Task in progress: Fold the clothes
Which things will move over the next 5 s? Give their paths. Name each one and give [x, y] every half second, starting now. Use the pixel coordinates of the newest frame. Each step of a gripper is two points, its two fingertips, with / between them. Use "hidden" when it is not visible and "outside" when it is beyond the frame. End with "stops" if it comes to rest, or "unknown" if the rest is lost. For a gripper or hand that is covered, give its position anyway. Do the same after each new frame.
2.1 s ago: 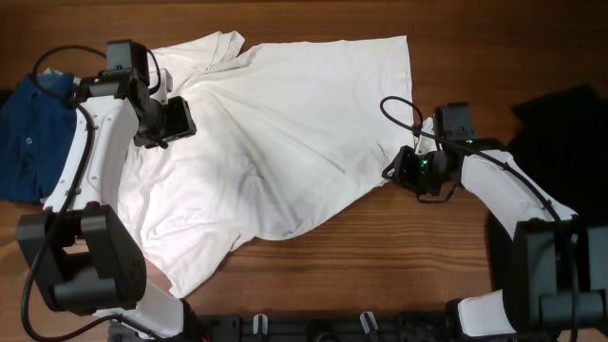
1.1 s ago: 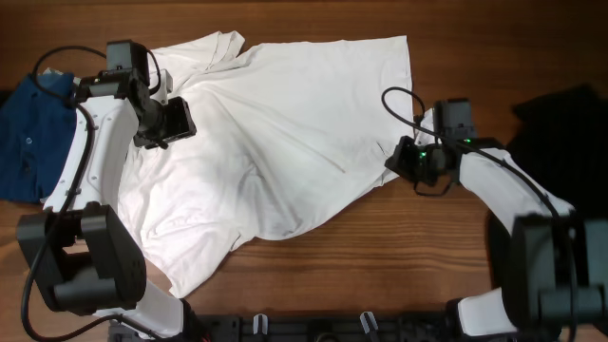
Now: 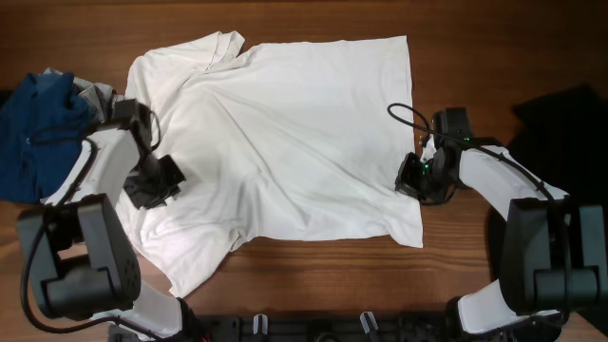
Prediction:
white t-shirt: [266, 153] [265, 153] [264, 155] [267, 155] [272, 156] [276, 156] [276, 156] [300, 151] [313, 148] stops
robot's left gripper: [166, 200]/[172, 196] [146, 210]/[146, 210] [125, 208]/[127, 207] [115, 215]/[130, 201] [119, 213]/[136, 197] [123, 212]/[143, 193] [127, 181]/[154, 159] [165, 147]/[199, 137] [159, 168]/[193, 156] [183, 250]/[207, 232] [203, 248]/[203, 248]
robot's right gripper: [398, 191]/[399, 191] [409, 191]/[413, 194] [410, 238]/[410, 239] [449, 218]/[452, 222] [412, 185]/[412, 185] [445, 185]/[445, 185] [420, 86]/[422, 87] [433, 92]/[434, 93] [455, 70]/[467, 79] [451, 105]/[466, 119] [452, 130]/[471, 147]

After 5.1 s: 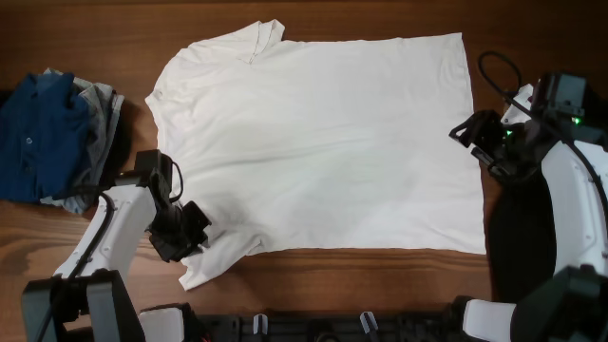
robot's left gripper: [202, 247]/[205, 244] [210, 256]/[222, 245] [211, 248]/[219, 240] [227, 262]/[235, 254] [203, 215]/[209, 210] [180, 241]/[198, 227] [194, 242]/[197, 239] [180, 195]/[181, 195] [191, 210]/[209, 199] [189, 222]/[209, 210] [193, 224]/[209, 212]
robot's right gripper: [451, 135]/[470, 151] [447, 138]/[466, 155] [446, 143]/[465, 161] [446, 143]/[465, 161] [446, 149]/[468, 168] [446, 151]/[469, 170] [447, 149]/[470, 168] [438, 173]/[461, 194] [440, 220]/[457, 242] [441, 239]/[441, 240] [450, 212]/[451, 213]

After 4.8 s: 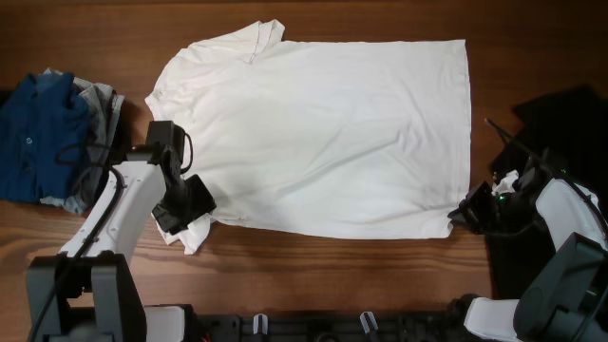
white t-shirt: [311, 136] [310, 138] [310, 129] [310, 131] [311, 128] [310, 123] [309, 115] stops
robot's left gripper: [187, 223]/[207, 210] [203, 232]/[203, 232] [193, 227]/[209, 217] [200, 241]/[200, 241] [158, 220]/[158, 220] [166, 164]/[166, 164] [178, 118]/[178, 118] [175, 119]/[175, 119] [168, 144]/[187, 131] [170, 152]/[190, 139] [170, 152]/[190, 139]
robot's right gripper: [449, 217]/[449, 217] [449, 215]/[450, 216] [450, 205]/[450, 205] [450, 212]/[450, 212] [485, 216]/[485, 217] [469, 201]/[469, 201] [468, 168]/[469, 169] [473, 145]/[473, 148] [452, 157]/[464, 173] [442, 170]/[450, 179] [444, 141]/[445, 141]

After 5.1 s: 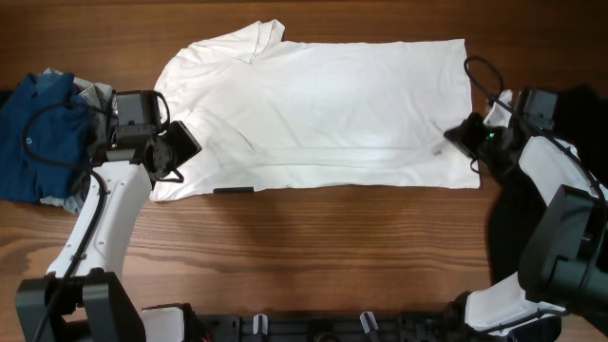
robot's left gripper: [170, 152]/[190, 139] [180, 159]/[203, 145] [229, 156]/[229, 156] [222, 116]/[222, 116] [226, 114]/[226, 114] [226, 114]/[226, 114] [215, 108]/[236, 100] [160, 146]/[182, 133] [169, 149]/[169, 149] [148, 165]/[170, 149] [148, 193]/[173, 175]
robot's right gripper: [445, 131]/[445, 131] [445, 132]/[454, 142] [444, 139]/[453, 148] [443, 125]/[454, 135] [447, 120]/[454, 126] [467, 115]/[467, 115] [471, 117]/[483, 128] [456, 147]/[472, 165] [452, 160]/[467, 177] [445, 174]/[465, 196] [447, 183]/[447, 183]

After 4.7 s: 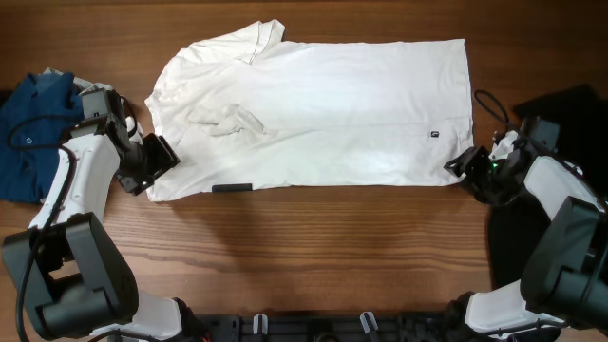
white t-shirt: [308, 114] [308, 115] [303, 153] [301, 160] [301, 160] [301, 160] [301, 160] [302, 161] [303, 163] [304, 168] [303, 171]
robot's left gripper: [152, 179]/[174, 162] [151, 199]/[175, 181] [138, 227]/[138, 227] [128, 198]/[146, 178] [230, 101]/[253, 99] [237, 92]/[256, 90] [248, 90]/[248, 90] [226, 60]/[226, 60] [194, 88]/[194, 88] [164, 128]/[164, 128] [150, 129]/[150, 129]
robot's right gripper: [446, 168]/[458, 183] [447, 186]/[447, 186] [463, 214]/[464, 214] [468, 150]/[484, 166] [463, 136]/[477, 151] [463, 136]/[477, 152] [466, 137]/[480, 153] [467, 97]/[481, 105] [452, 90]/[466, 98] [450, 88]/[466, 98] [444, 86]/[461, 97]

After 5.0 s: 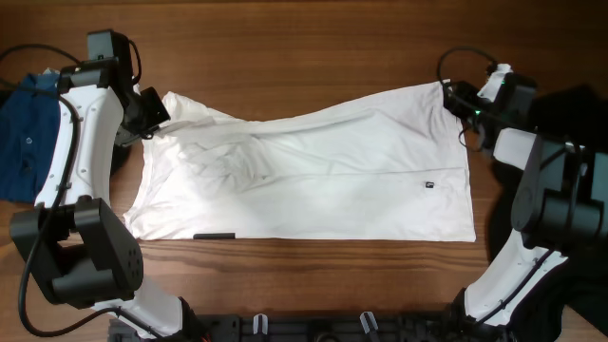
white t-shirt: [303, 171] [304, 169] [302, 175] [299, 180] [297, 185] stops
robot's left gripper: [150, 129]/[150, 129] [151, 126]/[151, 126] [142, 154]/[142, 154] [142, 153]/[142, 153] [142, 152]/[142, 152] [135, 158]/[136, 158] [134, 151]/[134, 151] [134, 152]/[135, 152] [135, 149]/[136, 149] [135, 146]/[135, 146] [136, 166]/[136, 166]
robot's right gripper: [444, 86]/[461, 97] [453, 90]/[453, 91] [454, 133]/[475, 148] [451, 161]/[459, 167] [460, 158]/[460, 158] [464, 138]/[480, 153] [452, 140]/[456, 143] [471, 138]/[471, 138] [457, 144]/[466, 152] [457, 143]/[457, 143] [490, 171]/[490, 171]

